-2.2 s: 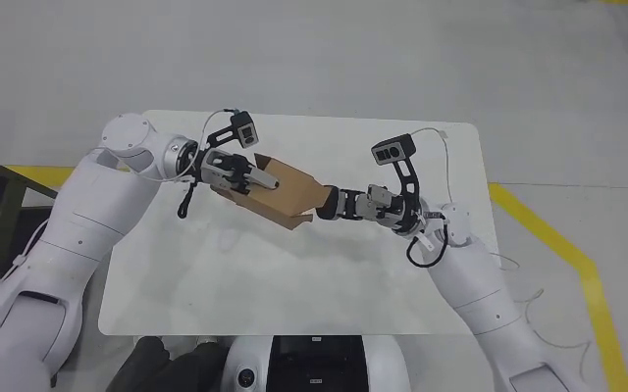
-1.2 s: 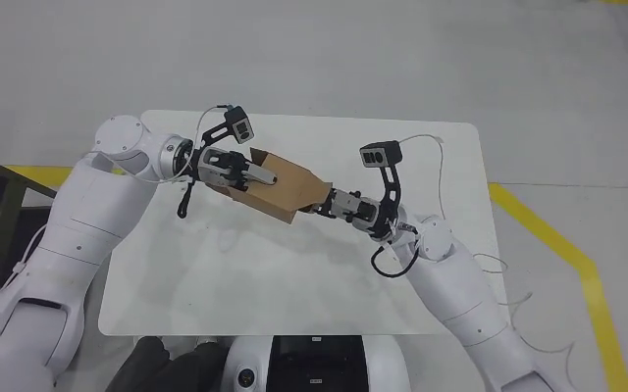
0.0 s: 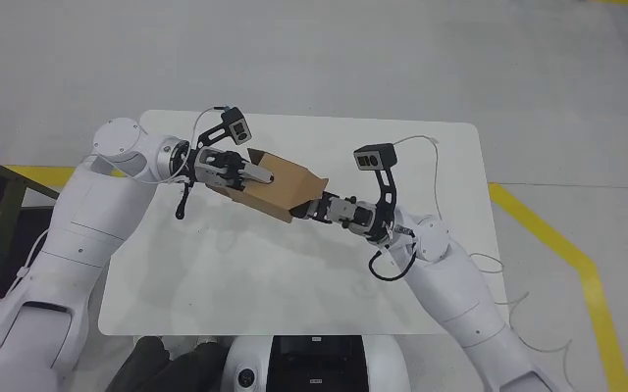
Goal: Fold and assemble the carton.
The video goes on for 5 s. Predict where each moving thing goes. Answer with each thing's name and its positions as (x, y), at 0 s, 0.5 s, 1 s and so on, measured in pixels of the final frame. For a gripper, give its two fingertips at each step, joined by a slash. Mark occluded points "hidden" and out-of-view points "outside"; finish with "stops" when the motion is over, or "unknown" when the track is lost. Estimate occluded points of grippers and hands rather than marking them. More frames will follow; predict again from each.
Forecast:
brown cardboard carton: (269, 184) (268, 181) (270, 180) (268, 181) (268, 183) (268, 186) (269, 188) (267, 188) (264, 187) (267, 192) (270, 197)
robot's left gripper: (275, 180)/(275, 180) (276, 177)/(276, 176) (279, 177)/(279, 176) (274, 175)/(274, 175) (275, 174)/(274, 174) (277, 179)/(277, 178) (278, 181)/(278, 180) (278, 180)/(277, 179) (277, 184)/(277, 183) (281, 197)/(281, 197) (279, 203)/(279, 202)
robot's right gripper: (333, 205)/(289, 197) (377, 196)/(322, 182) (376, 193)/(324, 177) (362, 191)/(318, 183) (351, 203)/(307, 192) (339, 207)/(297, 197) (336, 204)/(292, 196) (338, 201)/(293, 193) (354, 204)/(316, 195) (360, 208)/(338, 196) (356, 217)/(348, 201)

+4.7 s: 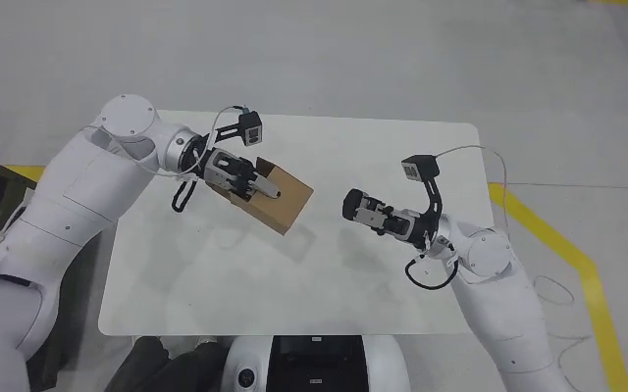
brown cardboard carton: (269, 196) (271, 198) (281, 190) (288, 203) (292, 209) (293, 210) (293, 210) (293, 210) (293, 210) (293, 210) (287, 208)
robot's left gripper: (281, 196)/(281, 196) (273, 202)/(273, 201) (297, 199)/(298, 199) (300, 213)/(301, 213) (297, 216)/(311, 227) (294, 187)/(338, 209) (271, 153)/(301, 163) (221, 128)/(240, 139) (204, 132)/(222, 147) stops
robot's right gripper: (357, 216)/(341, 201) (358, 217)/(351, 200) (359, 217)/(353, 200) (362, 218)/(358, 202) (368, 219)/(363, 202) (366, 219)/(362, 202) (360, 219)/(356, 202) (320, 202)/(334, 177) (310, 190)/(330, 163) (306, 214)/(314, 164) (290, 209)/(294, 157)

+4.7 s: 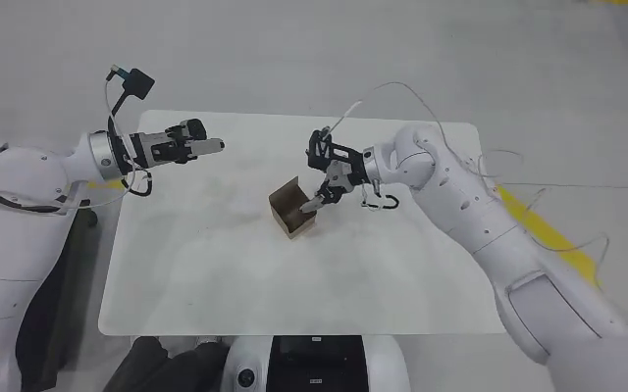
brown cardboard carton: (293, 210) (283, 206) (272, 202) (270, 185) (274, 163) (282, 160) (300, 149) (313, 143) (311, 143) (309, 148) (306, 158)
robot's left gripper: (204, 132)/(222, 147) (204, 132)/(222, 147) (204, 132)/(222, 147) (204, 132)/(222, 147) (207, 135)/(227, 153) (212, 138)/(232, 165) (207, 128)/(223, 152) (218, 134)/(243, 190) (226, 132)/(251, 194) (225, 131)/(251, 196) (256, 151)/(273, 213)
robot's right gripper: (303, 213)/(307, 162) (286, 206)/(289, 160) (286, 187)/(286, 187) (285, 149)/(285, 149) (312, 154)/(312, 154) (313, 153)/(313, 153) (335, 154)/(335, 154) (344, 152)/(344, 152) (342, 152)/(341, 152) (340, 156)/(340, 156) (337, 170)/(337, 170)

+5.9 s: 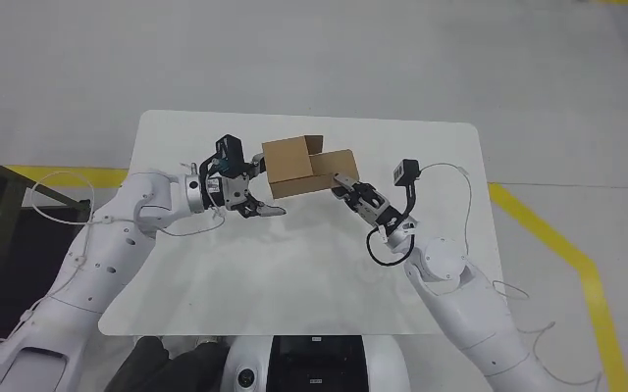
brown cardboard carton: (303, 168) (303, 169) (306, 171) (308, 174) (305, 171) (310, 175) (320, 194) (329, 206) (333, 211) stops
robot's left gripper: (272, 157)/(284, 216) (275, 160)/(284, 219) (279, 167)/(287, 213) (281, 170)/(288, 210) (279, 170)/(286, 209) (281, 169)/(287, 208) (292, 185)/(295, 226) (302, 196)/(302, 237) (306, 201)/(304, 243) stops
robot's right gripper: (336, 175)/(336, 175) (335, 176)/(335, 176) (333, 176)/(333, 177) (332, 176)/(332, 177) (365, 156)/(351, 176) (381, 165)/(380, 165) (352, 182)/(352, 182) (325, 203)/(325, 203) (314, 211)/(314, 211) (305, 213)/(305, 213) (299, 212)/(299, 212)

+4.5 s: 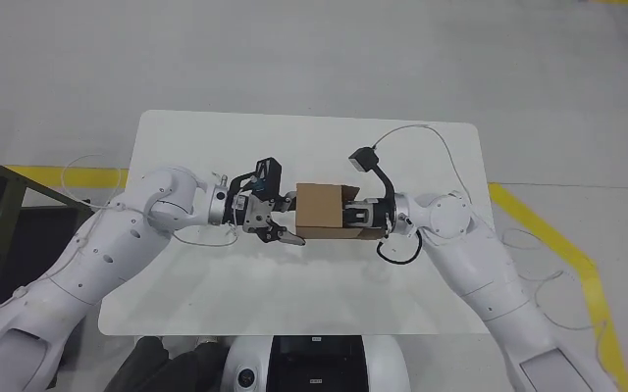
brown cardboard carton: (331, 212) (330, 212) (329, 212) (329, 211) (329, 210) (329, 209) (326, 211) (323, 212) (323, 213) (324, 214) (318, 207)
robot's left gripper: (306, 202)/(303, 244) (305, 202)/(303, 245) (305, 203)/(302, 245) (300, 195)/(298, 242) (289, 179)/(287, 240) (298, 187)/(292, 253) (298, 180)/(295, 243) (298, 183)/(295, 242) (301, 184)/(296, 240) (305, 193)/(303, 233) (299, 187)/(299, 227)
robot's right gripper: (305, 213)/(305, 213) (299, 212)/(299, 212) (297, 213)/(297, 213) (300, 210)/(300, 210) (305, 208)/(305, 208) (301, 208)/(301, 208) (296, 210)/(296, 210) (294, 209)/(294, 209) (292, 212)/(292, 212) (292, 211)/(292, 211) (298, 204)/(298, 200)

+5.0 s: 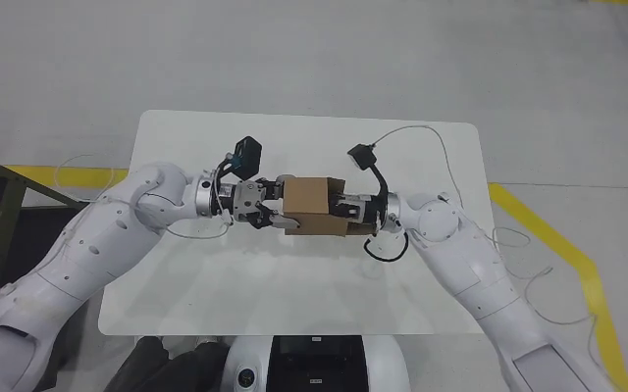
brown cardboard carton: (318, 207) (300, 189) (297, 184) (301, 185) (303, 192) (306, 199) (307, 204) (308, 207) (306, 206) (301, 197) (295, 186)
robot's left gripper: (299, 187)/(299, 227) (281, 171)/(284, 209) (275, 164)/(278, 204) (279, 168)/(284, 211) (286, 184)/(288, 227) (285, 179)/(287, 223) (287, 183)/(288, 228) (286, 184)/(288, 229) (286, 181)/(288, 227) (280, 177)/(284, 221) (270, 163)/(275, 209)
robot's right gripper: (298, 204)/(298, 200) (328, 194)/(324, 183) (349, 207)/(334, 189) (348, 217)/(321, 203) (343, 214)/(314, 204) (358, 204)/(323, 194) (371, 182)/(339, 174) (356, 183)/(329, 179) (336, 203)/(309, 197) (365, 179)/(333, 173) (390, 158)/(368, 174)

